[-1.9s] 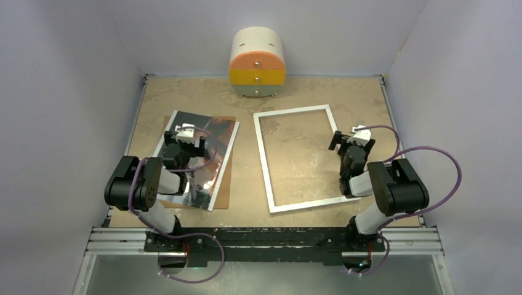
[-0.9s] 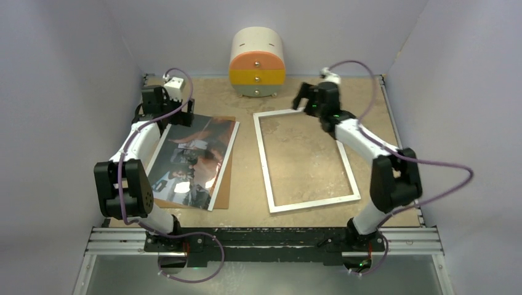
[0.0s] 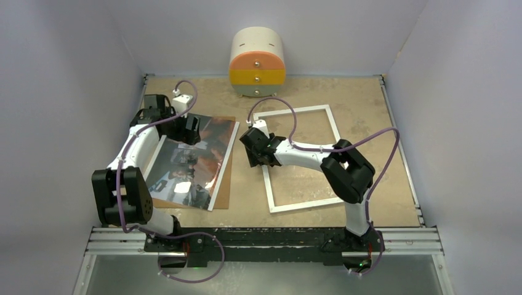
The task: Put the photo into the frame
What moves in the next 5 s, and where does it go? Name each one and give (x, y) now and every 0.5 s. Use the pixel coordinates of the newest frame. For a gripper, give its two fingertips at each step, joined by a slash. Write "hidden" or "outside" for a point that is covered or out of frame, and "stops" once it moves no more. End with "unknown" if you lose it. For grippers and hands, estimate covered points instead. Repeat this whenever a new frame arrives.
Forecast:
wooden picture frame: (303, 156) (302, 157) (292, 156) (257, 147) (251, 143) (267, 142) (287, 139) (282, 149) (288, 152) (290, 159) (289, 159)
robot's left gripper: (180, 132)/(200, 139) (184, 135)/(203, 143) (188, 136)/(205, 145) (189, 134)/(206, 144) (190, 128)/(207, 139) (226, 100)/(242, 118) (239, 110)/(254, 128) (224, 143)/(236, 161) (232, 140)/(243, 159) stops
robot's right gripper: (257, 159)/(272, 155) (259, 160)/(265, 158) (252, 151)/(256, 151) (227, 123)/(231, 124) (237, 112)/(239, 116) (261, 109)/(263, 115) (294, 107)/(301, 118) (308, 141)/(311, 144) (314, 149)/(320, 152) (314, 167)/(325, 172) (309, 162)/(327, 170)

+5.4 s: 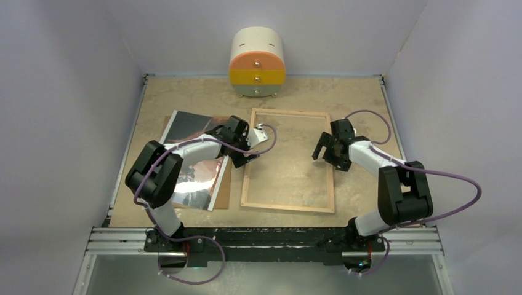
robot's left gripper: (234, 141)/(243, 161) (244, 146)/(252, 166) (174, 108)/(194, 120) (124, 134)/(146, 139) (130, 136)/(151, 142) (131, 134)/(152, 141) (131, 133)/(152, 141) (132, 133)/(152, 141) (126, 139)/(148, 146) (130, 139)/(151, 146) (138, 135)/(158, 144)
robot's right gripper: (316, 158)/(336, 167) (316, 145)/(335, 154) (253, 136)/(273, 138) (227, 135)/(245, 138) (229, 116)/(245, 121) (226, 114)/(238, 121) (223, 114)/(233, 121) (221, 112)/(231, 118) (231, 122)/(245, 128) (228, 123)/(241, 130) (227, 122)/(237, 129)

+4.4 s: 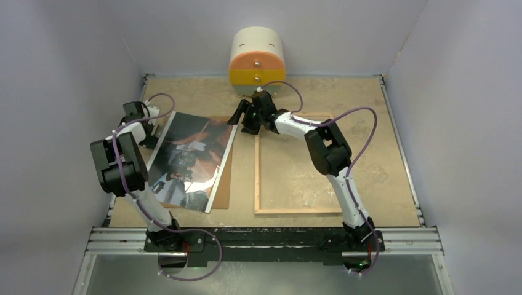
clear plastic sheet: (191, 161) (192, 161) (192, 160) (193, 159) (209, 158) (254, 159) (291, 162) (292, 162) (293, 162) (293, 161) (295, 156)
robot's left gripper: (128, 139)/(149, 146) (138, 135)/(158, 144) (138, 135)/(158, 144) (139, 135)/(158, 144) (140, 137)/(161, 146) (148, 120)/(168, 132) (197, 124)/(211, 140) (198, 123)/(212, 140) (200, 128)/(214, 144) (206, 128)/(218, 145) (210, 128)/(222, 146)
robot's right gripper: (229, 123)/(242, 130) (227, 121)/(237, 129) (226, 116)/(234, 123) (221, 117)/(227, 122) (233, 123)/(233, 123) (308, 124)/(308, 124) (308, 133)/(326, 143) (297, 168)/(313, 180) (290, 165)/(301, 177) (288, 160)/(291, 170) (289, 145)/(289, 145)

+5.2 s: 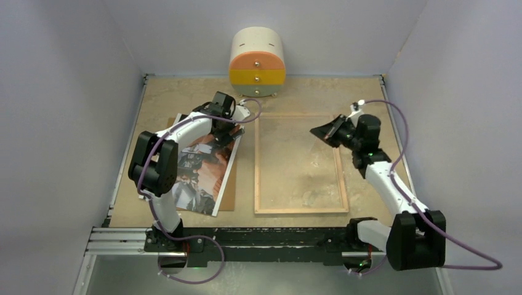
wooden picture frame: (298, 162) (298, 162) (298, 162) (298, 162) (297, 162) (292, 166) (286, 171) stops
clear plastic sheet: (295, 153) (299, 156) (299, 160) (298, 160) (297, 161) (293, 163) (288, 163) (283, 138) (274, 149) (284, 169) (286, 170)
robot's left gripper: (213, 125)/(226, 142) (236, 134)/(247, 153) (226, 138)/(235, 158) (244, 120)/(257, 138) (248, 141)/(259, 152) (253, 144)/(257, 148) (244, 141)/(255, 151) (193, 108)/(207, 113) (198, 124)/(211, 131) (219, 135)/(230, 145) (224, 139)/(234, 149)
robot's right gripper: (310, 131)/(310, 131) (328, 152)/(328, 152) (330, 149)/(330, 149) (330, 152)/(330, 152) (330, 153)/(330, 153) (325, 158)/(325, 158) (320, 152)/(320, 152) (298, 126)/(298, 126) (295, 157)/(295, 157) (308, 168)/(308, 168) (307, 175)/(307, 175)

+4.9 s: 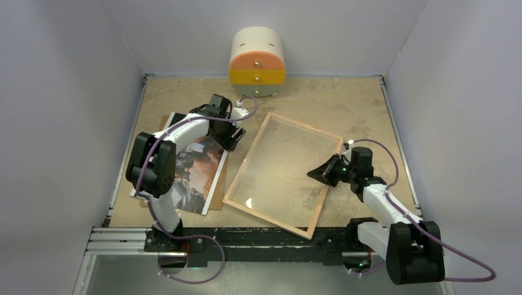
robot's left gripper: (223, 139)/(234, 149) (226, 140)/(236, 150) (228, 143)/(238, 154) (228, 142)/(237, 152) (228, 142)/(237, 153) (228, 142)/(237, 152) (228, 142)/(237, 153) (230, 146)/(239, 157) stops
robot's right gripper: (308, 173)/(308, 173) (308, 176)/(308, 176) (310, 174)/(310, 174) (310, 175)/(310, 175) (311, 173)/(311, 173) (313, 175)/(313, 175) (315, 170)/(315, 170) (310, 164)/(310, 164) (307, 155)/(307, 155) (306, 155)/(306, 155) (305, 152)/(305, 152)

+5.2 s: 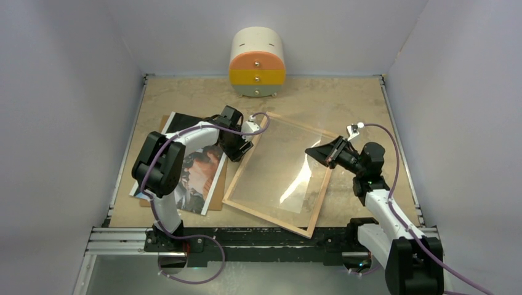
robot's right gripper: (306, 150)/(306, 150) (305, 149)/(305, 149) (305, 154)/(305, 154) (306, 163)/(307, 164) (304, 166)/(310, 172) (305, 162)/(316, 172) (306, 155)/(315, 162) (309, 155)/(310, 156) stops

